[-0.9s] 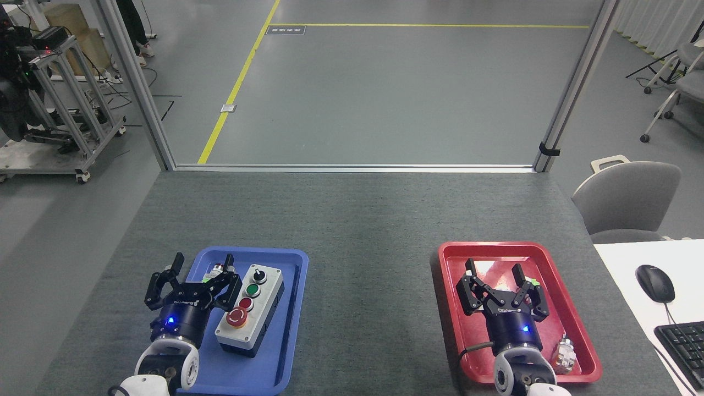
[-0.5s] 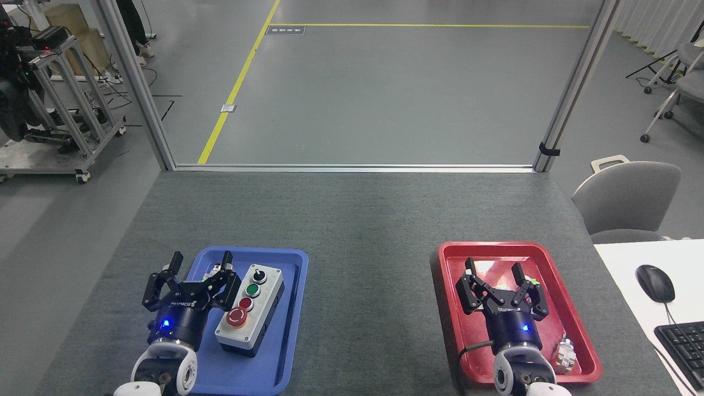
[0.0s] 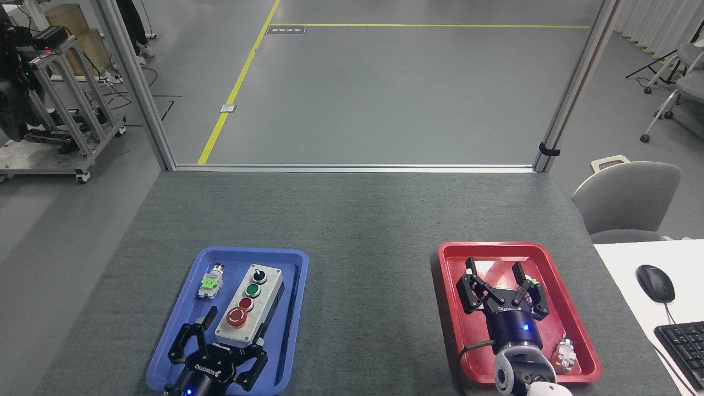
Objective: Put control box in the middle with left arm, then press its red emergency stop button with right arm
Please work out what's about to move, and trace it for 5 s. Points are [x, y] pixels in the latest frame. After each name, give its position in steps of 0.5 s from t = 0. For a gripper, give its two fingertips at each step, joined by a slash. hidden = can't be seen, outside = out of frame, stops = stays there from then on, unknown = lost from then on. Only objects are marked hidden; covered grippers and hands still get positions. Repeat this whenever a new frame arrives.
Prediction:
grey control box with buttons: [250, 309] [250, 309] [250, 309] [249, 308] [248, 302] [263, 285] [329, 279] [376, 300] [384, 314] stops
robot's left gripper: [215, 306]/[260, 320] [212, 318]/[254, 332] [218, 311]/[259, 323] [222, 310]/[261, 321] [242, 305]/[242, 305] [244, 284]/[244, 284] [329, 281]/[329, 281] [378, 307]/[378, 307] [357, 308]/[396, 329] [294, 332]/[336, 355] [184, 266]/[227, 268]
robot's right gripper: [512, 262]/[469, 259] [513, 262]/[469, 258] [511, 263]/[468, 259] [511, 263]/[468, 259] [512, 263]/[469, 259] [513, 262]/[469, 258] [512, 263]/[469, 259] [514, 262]/[471, 258] [516, 253]/[472, 250] [508, 245]/[491, 243] [413, 241]/[413, 241]

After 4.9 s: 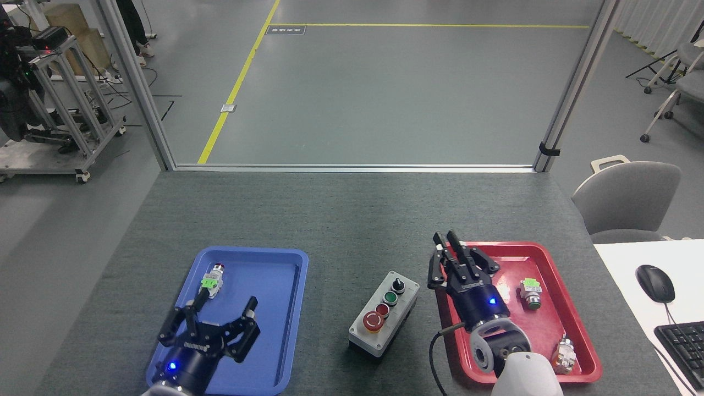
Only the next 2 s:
robot's left gripper: [208, 290]/[251, 297] [154, 248]/[198, 244] [159, 254]/[202, 249] [162, 259]/[204, 254] [188, 276]/[228, 270]
robot's right gripper: [442, 232]/[442, 232] [374, 275]/[374, 275] [362, 296]/[362, 296] [359, 305]/[359, 305] [427, 248]/[388, 260]

